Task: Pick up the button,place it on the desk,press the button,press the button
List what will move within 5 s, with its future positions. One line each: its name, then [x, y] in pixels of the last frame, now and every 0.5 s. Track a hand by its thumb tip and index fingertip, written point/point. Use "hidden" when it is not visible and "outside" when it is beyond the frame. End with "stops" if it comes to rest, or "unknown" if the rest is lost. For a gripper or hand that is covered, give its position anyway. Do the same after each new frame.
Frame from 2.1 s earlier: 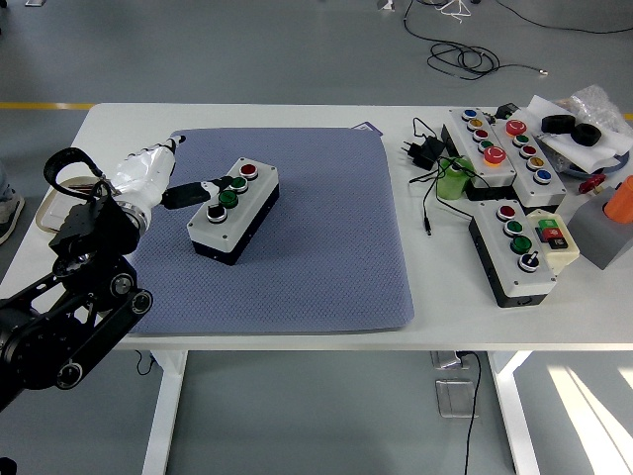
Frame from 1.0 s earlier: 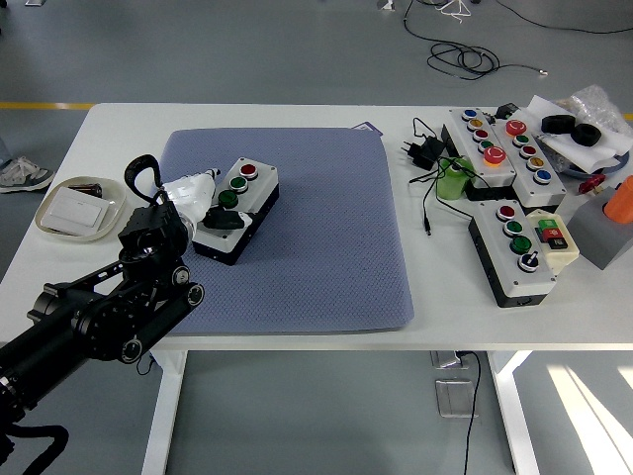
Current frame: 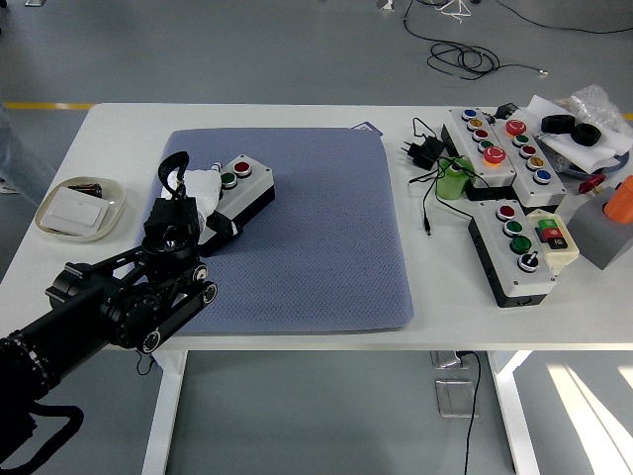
grey button box with red and green buttons: [224, 204] [218, 194] [260, 178] [288, 211] [285, 226] [282, 232] [277, 235] stops
white and black robot hand: [240, 231]/[221, 165] [230, 220]/[213, 157] [267, 209]/[257, 142] [284, 242]/[303, 177] [278, 254]/[301, 192] [276, 259]/[298, 199] [272, 263]/[294, 203] [270, 264]/[289, 203] [272, 263]/[289, 202] [276, 257]/[292, 193] [283, 235]/[297, 160]
human hand: outside outside outside outside outside [160, 18]/[156, 25] [225, 24]/[220, 30] outside outside outside outside

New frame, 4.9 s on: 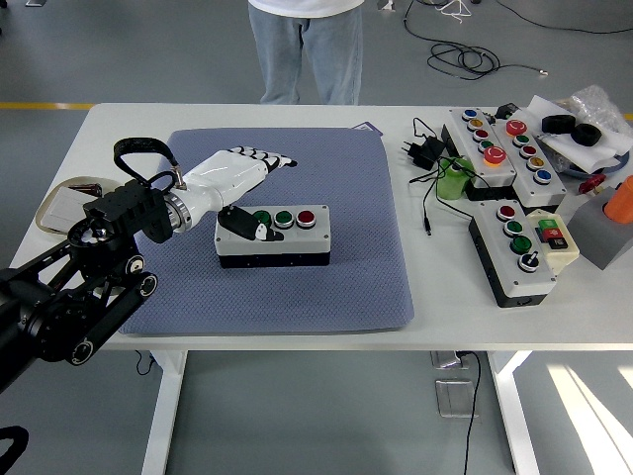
grey button box with red and green buttons: [273, 236] [273, 236] [273, 236] [273, 236] [273, 236] [273, 237] [273, 236] [272, 236] [270, 236] [262, 234] [254, 235]
white and black robot hand: [282, 237]/[295, 163] [290, 231]/[305, 144] [269, 255]/[291, 198] [262, 258]/[286, 211] [259, 263]/[284, 217] [266, 259]/[292, 214] [281, 252]/[307, 208] [287, 260]/[314, 215] [283, 259]/[306, 214] [276, 256]/[296, 210] [268, 257]/[290, 212]
human hand: outside outside outside [157, 6]/[151, 9] [29, 3]/[23, 8] outside outside outside outside outside outside

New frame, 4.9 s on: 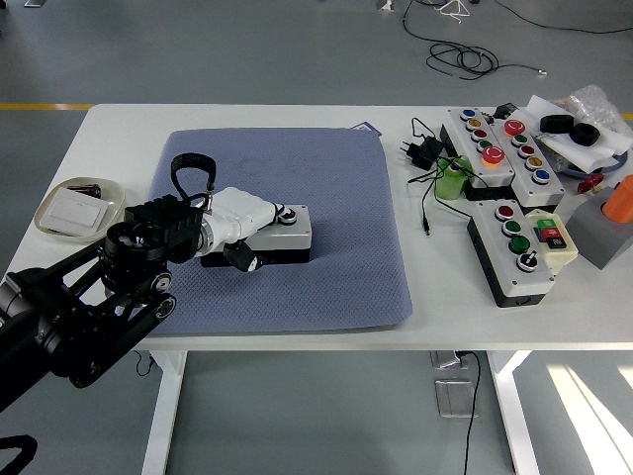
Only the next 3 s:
white and black robot hand: [266, 260]/[289, 215] [275, 244]/[296, 201] [278, 214]/[298, 167] [301, 126]/[272, 65] [186, 69]/[183, 56] [112, 108]/[132, 71] [106, 109]/[127, 72]

